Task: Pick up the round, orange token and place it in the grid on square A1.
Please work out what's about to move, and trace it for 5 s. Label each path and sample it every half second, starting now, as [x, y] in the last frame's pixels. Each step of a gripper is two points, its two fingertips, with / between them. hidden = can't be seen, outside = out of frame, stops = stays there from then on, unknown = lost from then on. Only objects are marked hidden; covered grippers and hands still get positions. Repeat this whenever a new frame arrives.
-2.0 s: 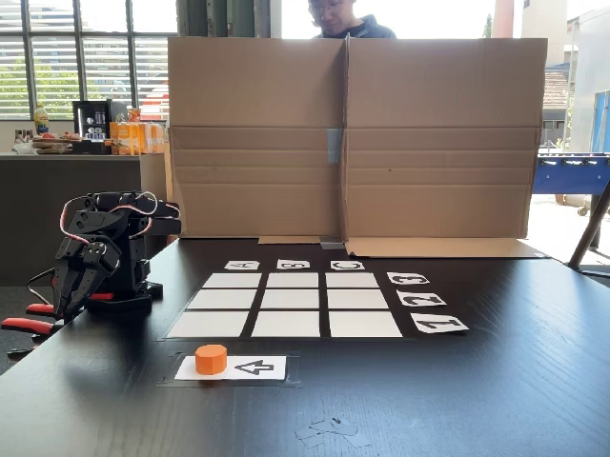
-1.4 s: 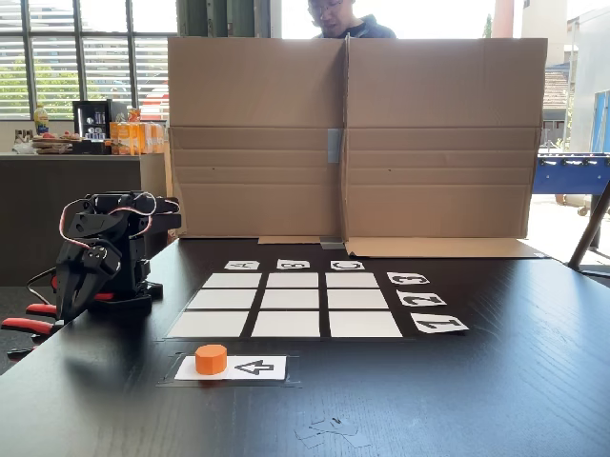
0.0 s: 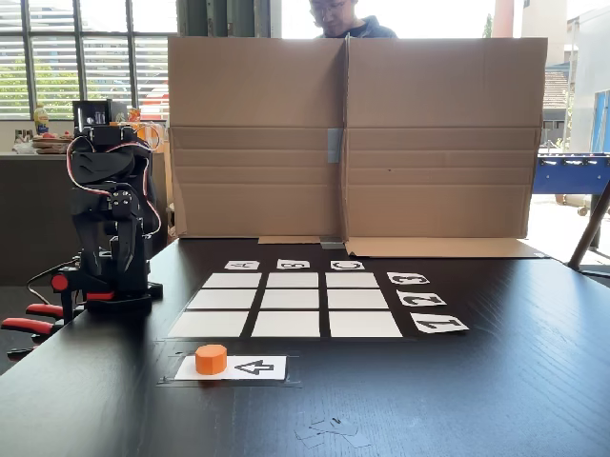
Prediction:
black robot gripper: [97, 275]/[122, 272] [131, 273]/[165, 268] [161, 298]/[203, 290] [176, 319]/[225, 309] [181, 337]/[236, 325] [186, 356]/[247, 341] [187, 367]/[250, 352] [189, 366]/[249, 351] [188, 369]/[245, 358] [191, 370]/[237, 364] [191, 370]/[231, 366]

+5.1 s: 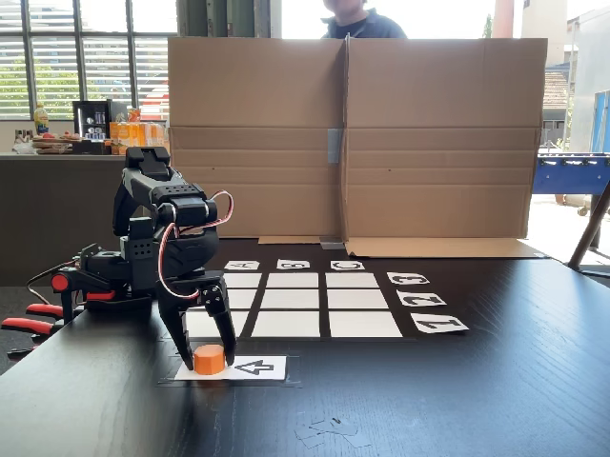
orange token: [209, 359] [207, 356] [204, 320] [201, 282] [199, 271] [196, 259] [198, 286] [200, 299] [202, 308] [202, 312] [201, 316]
black robot gripper: [192, 370]/[230, 367] [192, 367]/[225, 364] [190, 331]/[224, 327] [188, 294]/[221, 289] [186, 282]/[216, 276] [184, 269]/[211, 264] [185, 296]/[213, 290] [187, 309]/[215, 304] [189, 318]/[217, 314] [189, 322]/[217, 317] [188, 324]/[216, 321]

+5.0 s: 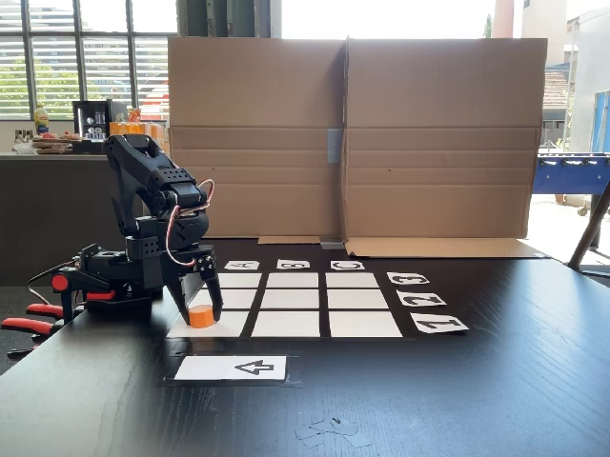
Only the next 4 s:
black robot gripper: [188, 325]/[216, 321] [189, 325]/[229, 317] [190, 325]/[239, 308] [193, 310]/[244, 292] [185, 235]/[236, 203] [95, 211]/[139, 194] [61, 277]/[81, 270] [55, 301]/[62, 297] [51, 315]/[56, 312]

